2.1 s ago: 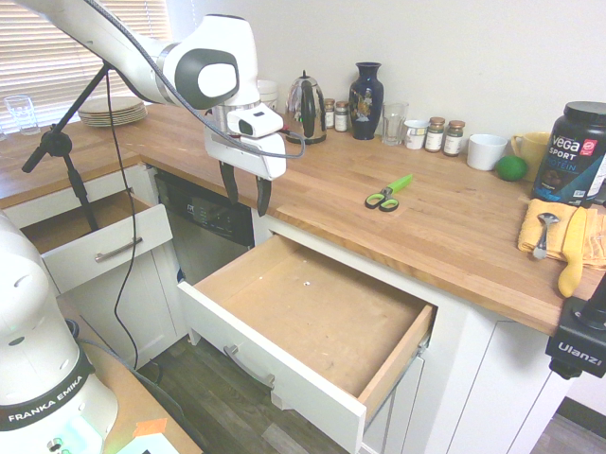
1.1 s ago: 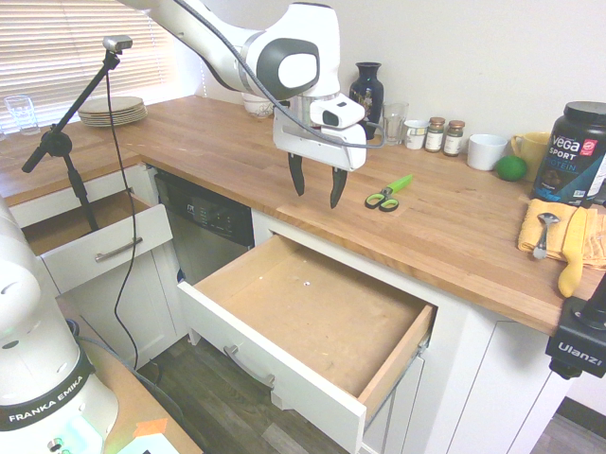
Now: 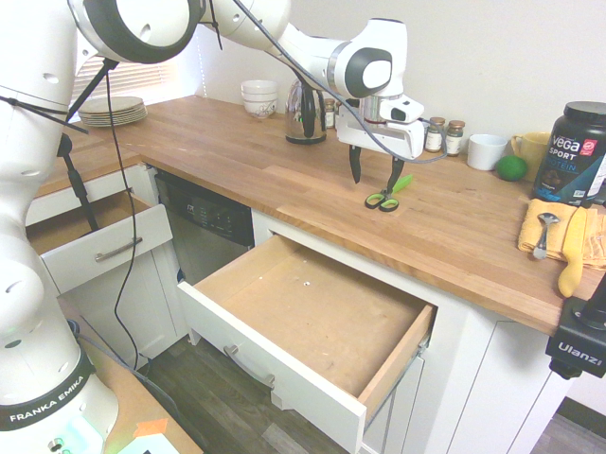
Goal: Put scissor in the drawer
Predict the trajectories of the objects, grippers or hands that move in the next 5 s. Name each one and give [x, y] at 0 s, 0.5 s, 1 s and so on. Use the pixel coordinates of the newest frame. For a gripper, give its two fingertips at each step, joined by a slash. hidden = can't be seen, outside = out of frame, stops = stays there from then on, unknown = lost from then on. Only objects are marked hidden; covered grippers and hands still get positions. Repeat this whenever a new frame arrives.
green and black scissors: [388, 194] [388, 194] [388, 194] [388, 194] [388, 194] [390, 193] [391, 192] [385, 172] [371, 155] [335, 173] [301, 211]
robot gripper: [357, 184]/[388, 193] [365, 185]/[395, 194] [370, 187]/[399, 197] [372, 187]/[399, 197] [377, 191]/[395, 198] [380, 191]/[393, 197] [383, 191]/[392, 195] [376, 168]/[385, 172] [359, 149]/[369, 154] [324, 168]/[334, 174] [292, 207]/[302, 213]

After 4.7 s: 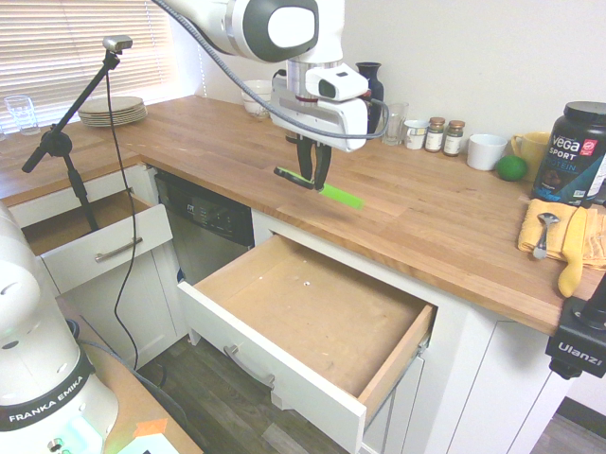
green and black scissors: [317, 188] [291, 226] [293, 266] [296, 294] [298, 309] [299, 318] [300, 324] [300, 328] stops
robot gripper: [308, 184]/[318, 190] [281, 222]/[291, 229] [286, 263]/[295, 269] [290, 292]/[298, 297] [291, 306]/[300, 311] [293, 315]/[301, 320] [294, 319]/[302, 325] [294, 321]/[304, 328] [293, 318]/[305, 329] [290, 312]/[312, 330] [290, 287]/[317, 306]

